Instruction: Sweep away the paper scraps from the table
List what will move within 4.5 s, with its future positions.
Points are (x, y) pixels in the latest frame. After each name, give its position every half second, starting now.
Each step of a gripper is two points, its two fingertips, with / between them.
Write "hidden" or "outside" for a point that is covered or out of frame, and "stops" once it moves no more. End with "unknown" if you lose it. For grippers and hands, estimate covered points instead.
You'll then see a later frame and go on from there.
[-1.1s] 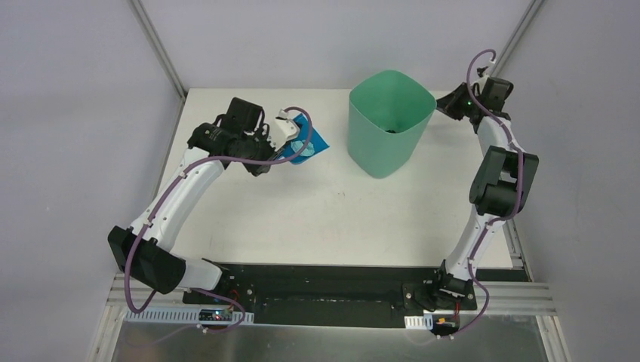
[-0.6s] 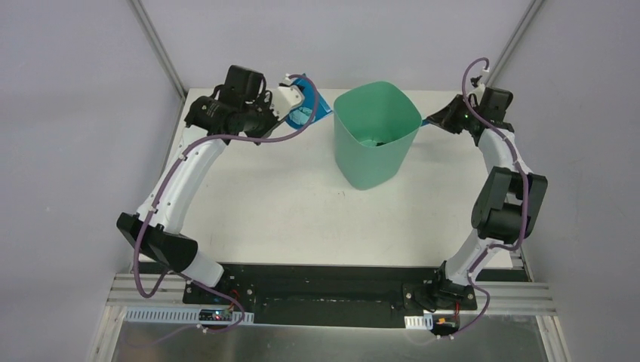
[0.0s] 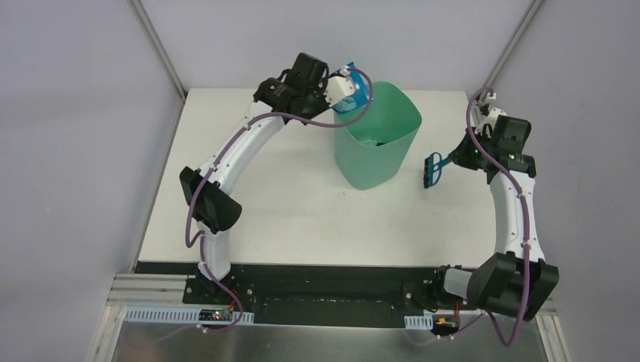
blue dustpan: (348, 90) (369, 85) (372, 79) (370, 73) (301, 41) (287, 175) (296, 196) stops
blue hand brush: (436, 168) (433, 177) (430, 181) (428, 181) (428, 176) (434, 188) hidden hidden hidden (434, 211)
light blue paper scraps: (346, 103) hidden (377, 98) hidden hidden hidden hidden hidden hidden hidden
robot's left gripper: (309, 107)/(311, 112) (330, 94)/(330, 98) (334, 72)/(333, 76) (330, 65)/(329, 70) (263, 64)/(266, 69) (252, 189)/(255, 193) (267, 210)/(269, 213) (266, 215)/(269, 218) (262, 217)/(267, 224) (243, 178)/(263, 198)
robot's right gripper: (452, 156)/(452, 156) (449, 163)/(449, 163) (446, 168)/(446, 168) (444, 167)/(445, 168) (445, 163)/(445, 163) (442, 174)/(442, 173) (445, 191)/(445, 191) (428, 201)/(429, 199) (412, 232)/(419, 218) (422, 199)/(448, 180)

